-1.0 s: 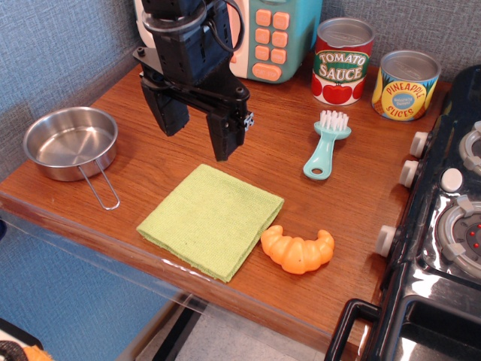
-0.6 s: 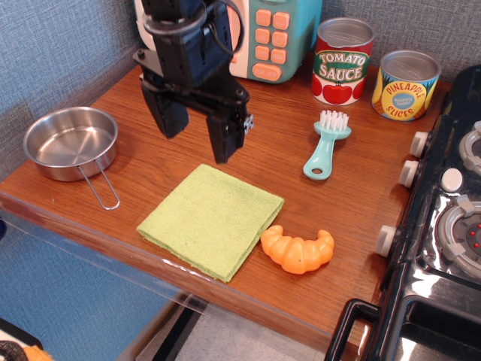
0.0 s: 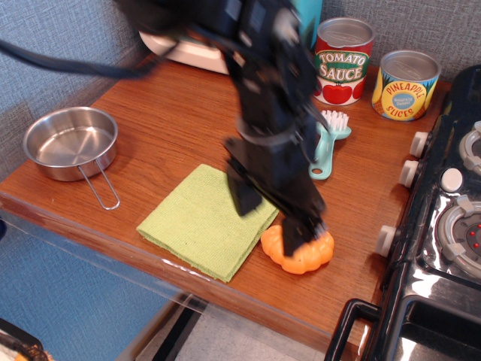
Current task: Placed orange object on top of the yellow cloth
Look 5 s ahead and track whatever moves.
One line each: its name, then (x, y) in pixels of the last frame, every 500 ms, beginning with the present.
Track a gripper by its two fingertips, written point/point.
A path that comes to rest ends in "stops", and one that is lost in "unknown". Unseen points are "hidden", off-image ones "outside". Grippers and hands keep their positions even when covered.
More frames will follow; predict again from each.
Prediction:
orange toy croissant: (298, 251) (306, 254) (310, 254) (292, 235) (289, 245) (289, 245) (289, 245) (294, 251) (296, 251) (289, 238) (251, 187)
black robot gripper: (245, 214)/(292, 254) (295, 236)/(337, 278) (322, 241)/(353, 274) (321, 231)/(334, 241) (319, 168)/(329, 174) (290, 187)/(306, 205) (256, 218)/(281, 259) (268, 233)/(289, 276) (289, 232)/(307, 270) (284, 219)/(302, 254) (243, 168)/(268, 197)

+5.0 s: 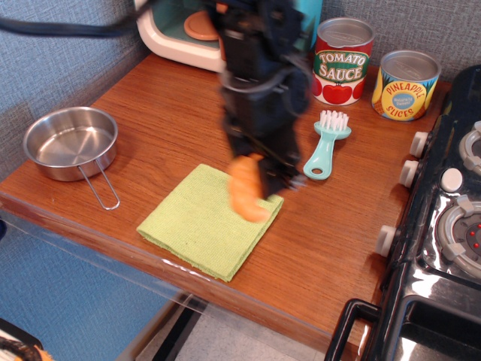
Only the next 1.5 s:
orange toy croissant: (251, 187) (208, 210) (228, 232) (228, 232)
black robot gripper: (243, 168)/(268, 197) (183, 177)/(219, 206) (171, 182)/(211, 215) (173, 183)/(212, 216)

